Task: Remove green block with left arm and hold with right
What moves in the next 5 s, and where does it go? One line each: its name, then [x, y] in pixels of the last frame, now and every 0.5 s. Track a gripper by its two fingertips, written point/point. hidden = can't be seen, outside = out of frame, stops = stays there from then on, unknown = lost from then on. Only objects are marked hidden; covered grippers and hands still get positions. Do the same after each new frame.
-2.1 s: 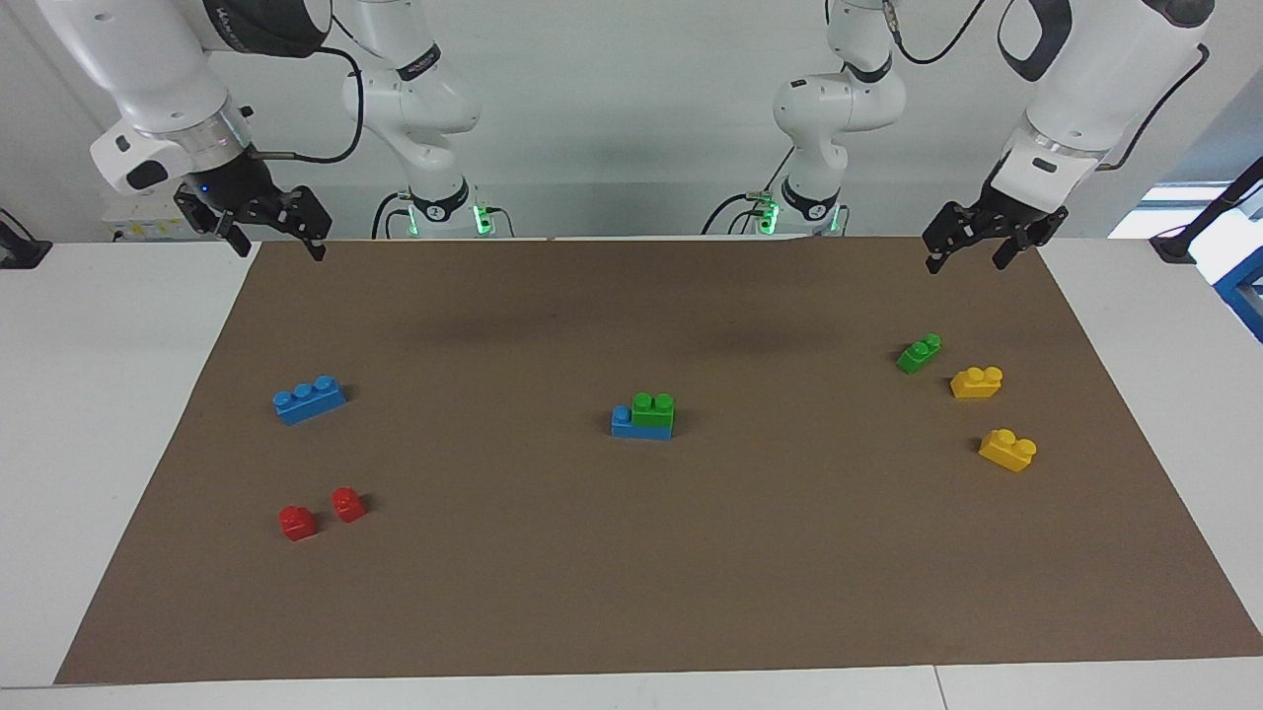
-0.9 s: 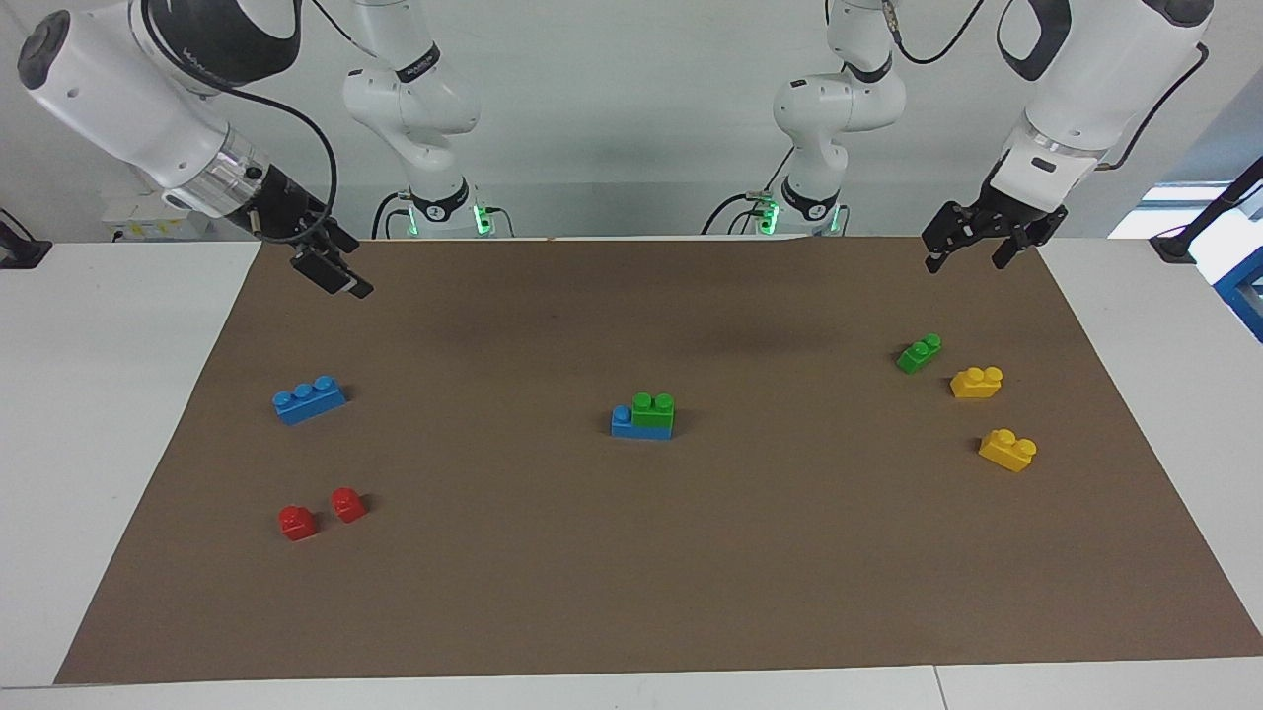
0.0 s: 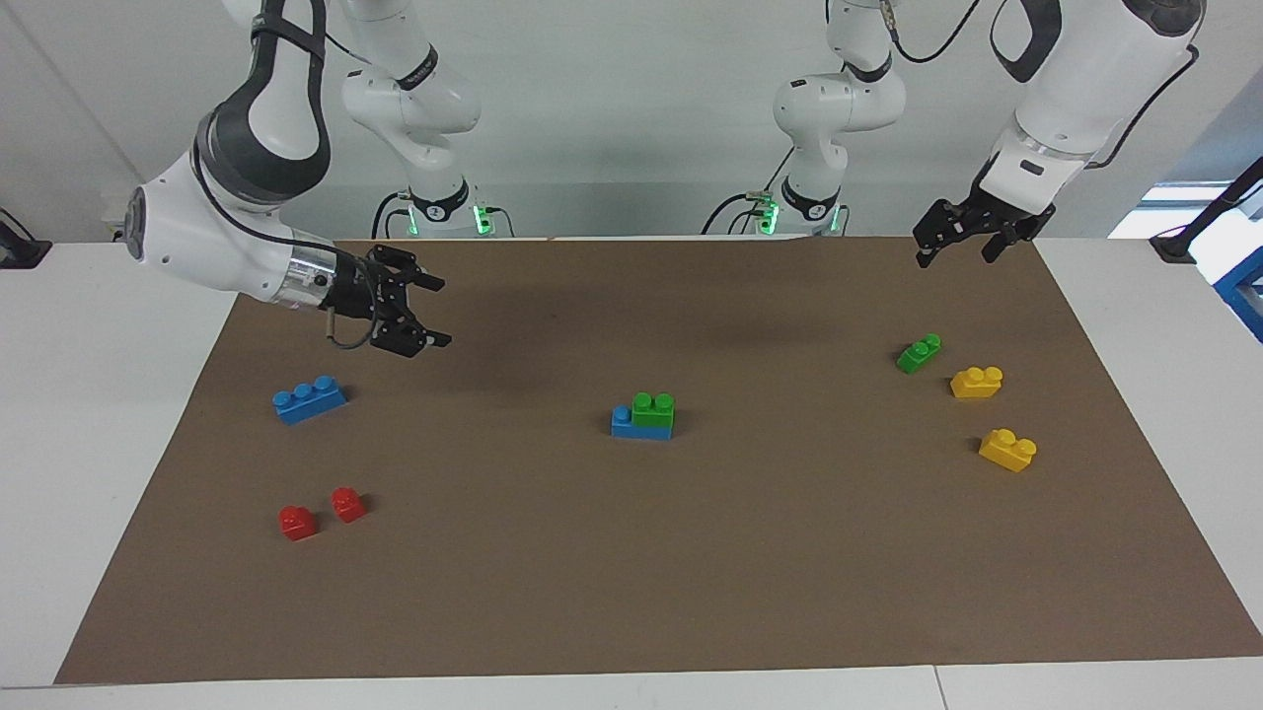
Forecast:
robot's left gripper: [922, 262]/[981, 255] [834, 272]/[873, 242] [776, 294]/[778, 253] [733, 340]/[729, 295] [707, 379]/[702, 331] [691, 411]/[682, 362] [688, 432]/[677, 383] [688, 442]/[674, 393] [688, 446]/[672, 398] [684, 440]/[669, 393] [684, 428]/[669, 381]
robot's right gripper: [456, 295]/[461, 346] [500, 316]/[507, 364] [536, 344]/[541, 392] [570, 371]/[575, 419] [593, 396]/[598, 445] [624, 394]/[631, 441] [622, 392]/[628, 438] [620, 395]/[625, 441] [627, 396]/[631, 442] [628, 401]/[631, 441] [631, 415]/[633, 432]

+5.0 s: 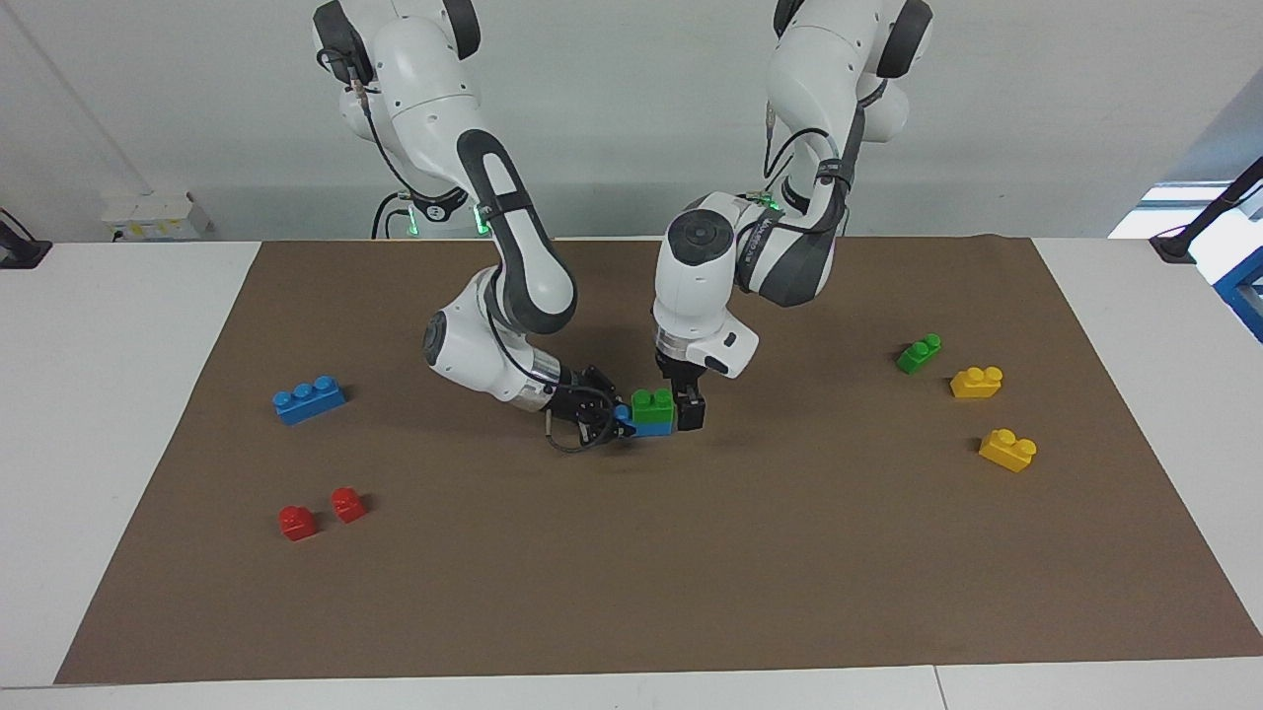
green block: [651, 406] [651, 406] [651, 406] [651, 406] [655, 406] [667, 404] [712, 394] [781, 381] [818, 387] [894, 397] [911, 409]
long blue block: [641, 420] [641, 420] [641, 420] [641, 420] [645, 421] [646, 423] [645, 424] [643, 424] [634, 424] [505, 427] [445, 420]
robot's left gripper: [683, 428]/[668, 381] [682, 425]/[667, 378] [658, 418]/[643, 373] [658, 419]/[645, 382] [658, 417]/[654, 401] [664, 417]/[659, 400] [696, 401]/[689, 385] [777, 388]/[772, 370] [846, 402]/[844, 383] [897, 409]/[897, 391] [928, 418]/[929, 401]
robot's right gripper: [631, 415]/[633, 432] [631, 416]/[632, 433] [631, 415]/[633, 432] [632, 415]/[633, 432] [634, 415]/[635, 432] [637, 417]/[638, 434] [632, 420]/[633, 437] [632, 420]/[633, 437] [625, 421]/[626, 439] [490, 422]/[490, 441] [419, 413]/[420, 431]

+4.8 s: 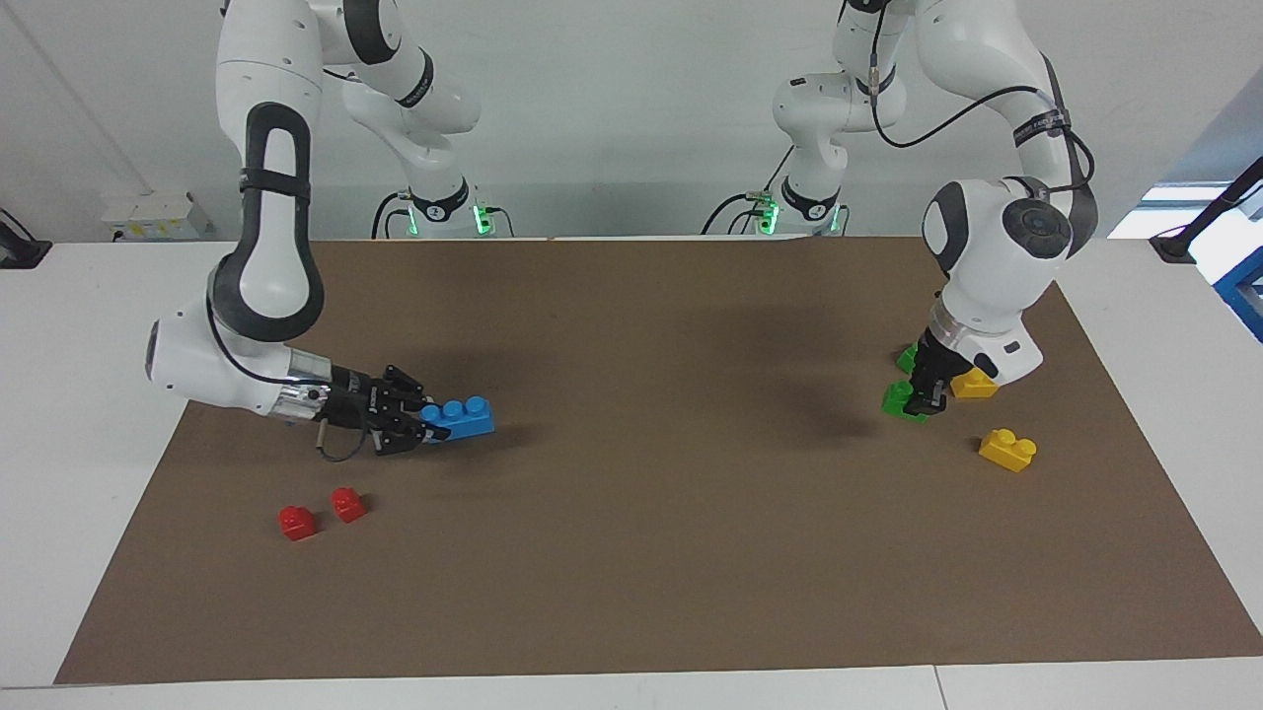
green block: [908, 402] [915, 415] [922, 428] stops
long blue block: [458, 418] [432, 422] [407, 426] [407, 426] [404, 428] [397, 428] stops
robot's left gripper: [918, 413]/[918, 396] [935, 421]/[936, 404] [929, 435]/[930, 419] [926, 446]/[927, 430] [925, 449]/[927, 427] [928, 454]/[931, 412] [949, 430]/[952, 385] [961, 396]/[965, 351] [977, 370]/[986, 328] [951, 351]/[986, 322] [946, 317]/[1001, 301]
robot's right gripper: [433, 414]/[433, 432] [411, 416]/[412, 433] [399, 424]/[401, 440] [398, 426]/[400, 442] [397, 428]/[399, 444] [389, 429]/[391, 444] [381, 427]/[383, 442] [383, 427]/[386, 442] [382, 424]/[388, 460] [372, 413]/[381, 453] [346, 389]/[355, 431]

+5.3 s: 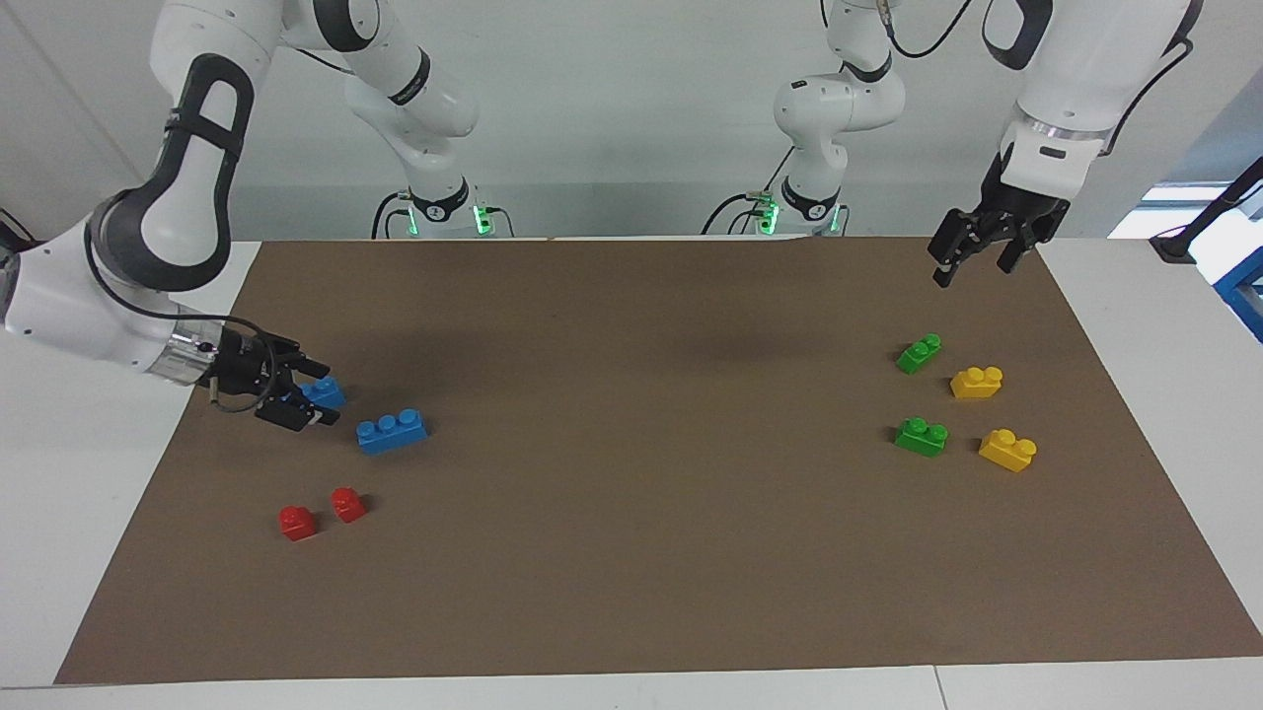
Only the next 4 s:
robot's right gripper: [328, 371]/[338, 412] [347, 347]/[382, 375] [340, 322]/[397, 336] [319, 290]/[387, 293] [305, 287]/[376, 289] [289, 295]/[361, 298] [300, 280]/[369, 284] [297, 263]/[367, 266] [289, 263]/[360, 263]

